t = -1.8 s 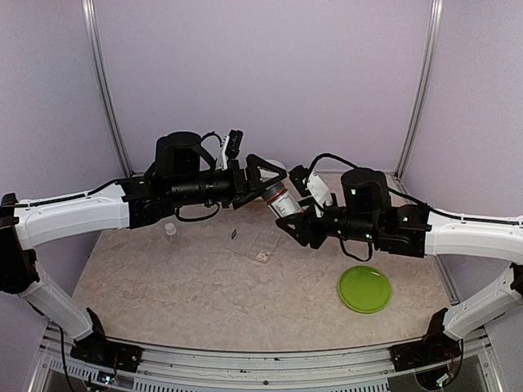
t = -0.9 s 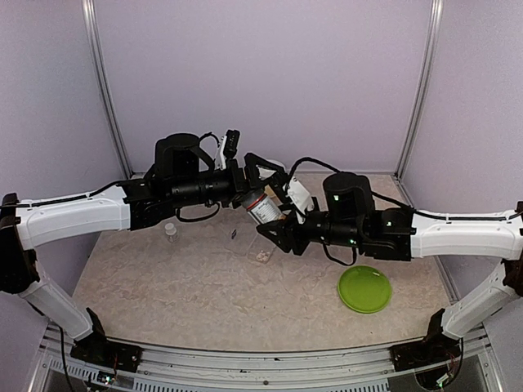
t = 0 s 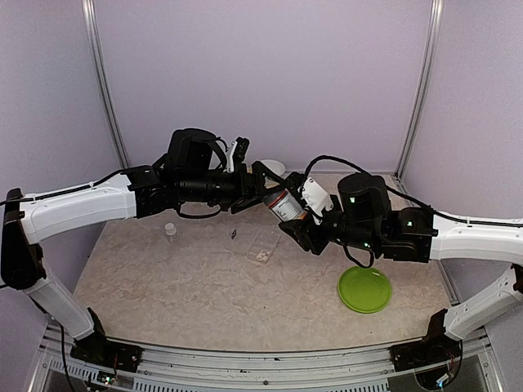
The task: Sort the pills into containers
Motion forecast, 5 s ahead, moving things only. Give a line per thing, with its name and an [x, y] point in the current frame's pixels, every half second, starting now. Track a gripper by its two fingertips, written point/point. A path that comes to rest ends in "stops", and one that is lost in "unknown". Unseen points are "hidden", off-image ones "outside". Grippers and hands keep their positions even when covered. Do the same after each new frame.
orange pill bottle with grey cap: [288, 211] [288, 212] [288, 213] [291, 215] [294, 217] [296, 218] [291, 215] [269, 207] [235, 202] [207, 211] [185, 231]
robot's left gripper: [264, 198]/[285, 185] [271, 198]/[285, 189] [274, 197]/[285, 191] [279, 200]/[286, 198] [279, 196]/[286, 195] [283, 202]/[290, 202] [283, 201]/[289, 202] [254, 187]/[264, 186] [219, 186]/[234, 185] [192, 197]/[208, 194] [173, 220]/[189, 218]
robot's right gripper: [281, 225]/[295, 209] [283, 227]/[297, 211] [282, 229]/[295, 214] [287, 235]/[296, 222] [288, 232]/[294, 221] [288, 232]/[295, 221] [287, 233]/[296, 219] [288, 233]/[306, 213] [295, 236]/[316, 216] [300, 243]/[323, 223] [299, 244]/[322, 224]

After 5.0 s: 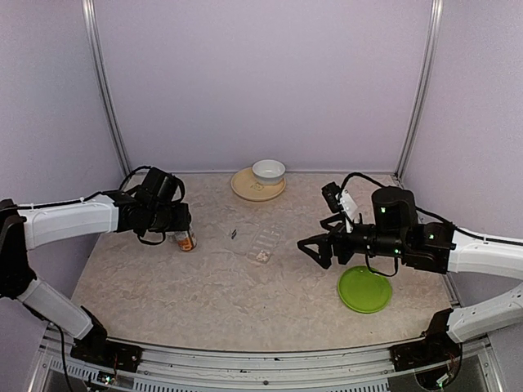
orange pill bottle with grey cap: [183, 233] [168, 235] [144, 234] [138, 230] stops
robot's left gripper: [172, 220]/[189, 218] [156, 223]/[173, 220] [133, 222]/[149, 218] [125, 219]/[140, 214] [122, 222]/[142, 213] [117, 208]/[144, 194] [179, 193]/[209, 184] [193, 208]/[222, 202] [191, 206]/[220, 200] [189, 204]/[218, 197] [188, 204]/[217, 197]
robot's right gripper: [299, 244]/[322, 224] [300, 246]/[322, 226] [299, 246]/[321, 227] [301, 248]/[323, 228] [303, 250]/[325, 231] [292, 257]/[316, 237] [265, 245]/[289, 225] [253, 255]/[276, 233] [256, 254]/[280, 233] [259, 254]/[283, 234] [263, 254]/[288, 235]

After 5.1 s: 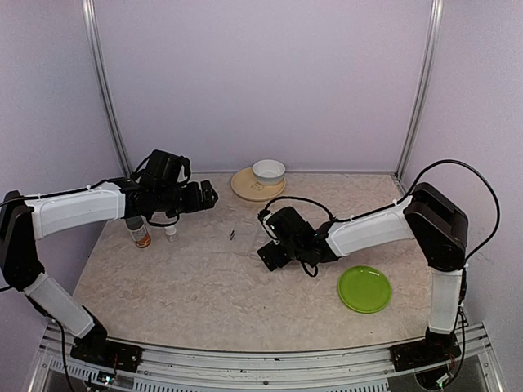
robot's right gripper: [264, 254]/[290, 235] [268, 250]/[295, 233] [268, 248]/[295, 231] [272, 249]/[299, 232] [269, 250]/[295, 233] [274, 249]/[301, 232] [271, 245]/[298, 228] [273, 249]/[300, 232] [272, 251]/[299, 233] [269, 252]/[295, 233] [267, 254]/[293, 235]

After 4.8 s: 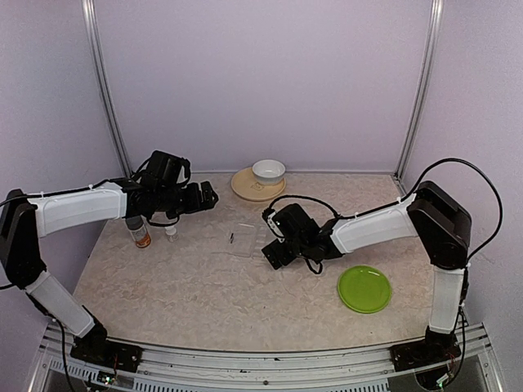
robot's left gripper: [189, 206]/[217, 198] [190, 207]/[218, 200] [191, 208]/[219, 202] [191, 208]/[219, 202] [194, 210]/[223, 205] [209, 217]/[237, 213] [218, 230]/[244, 225] [218, 234]/[244, 229] [226, 238]/[250, 231] [229, 241]/[252, 233] [232, 237]/[255, 228]
robot's right gripper: [268, 254]/[293, 235] [266, 250]/[292, 231] [264, 250]/[289, 230] [263, 254]/[288, 234] [260, 237]/[287, 218] [286, 234]/[305, 231] [286, 238]/[290, 238] [280, 243]/[285, 243] [280, 245]/[285, 245] stops

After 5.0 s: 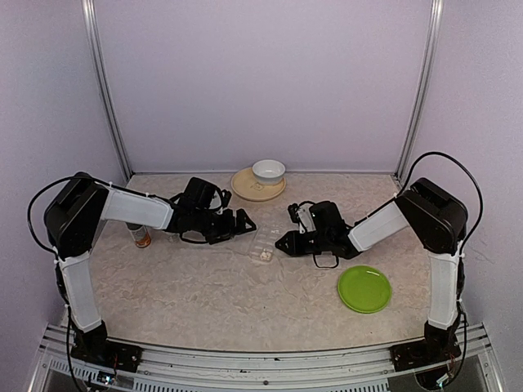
robot's left gripper: [233, 237]/[255, 228] [238, 228]/[260, 220] [251, 232]/[272, 225] [257, 243]/[279, 237] [265, 245]/[287, 240] [263, 244]/[286, 240] [261, 242]/[284, 238] [256, 239]/[280, 235] [255, 238]/[279, 235] [256, 240]/[280, 237] [259, 242]/[283, 240]
robot's right gripper: [277, 245]/[281, 245] [276, 244]/[280, 244] [275, 244]/[280, 244] [275, 244]/[279, 244] [273, 246]/[277, 246] [276, 249]/[284, 249] [269, 236]/[281, 238] [270, 236]/[282, 237] [270, 237]/[278, 237] [273, 238]/[280, 238] [278, 245]/[285, 245]

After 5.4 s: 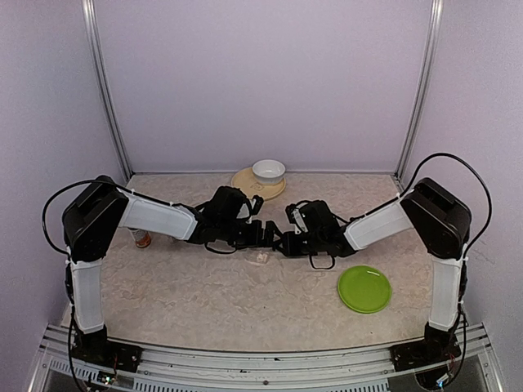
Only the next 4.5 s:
clear plastic pill organizer: [259, 246] [259, 245] [254, 244] [252, 244] [251, 244] [251, 244] [251, 244] [256, 246] [265, 251] [272, 255]
robot's left gripper: [260, 243]/[284, 240] [257, 241]/[281, 238] [246, 240]/[273, 239] [240, 239]/[268, 239] [234, 239]/[264, 243] [233, 249]/[263, 256] [235, 249]/[260, 256] [242, 251]/[261, 259] [255, 260]/[271, 274] [259, 259]/[274, 275]
robot's right gripper: [276, 247]/[283, 247] [275, 245]/[277, 245] [269, 249]/[272, 248] [266, 251]/[272, 251] [287, 248]/[299, 249] [289, 248]/[301, 249] [290, 248]/[303, 249] [291, 249]/[303, 250] [287, 248]/[296, 252] [288, 249]/[295, 254]

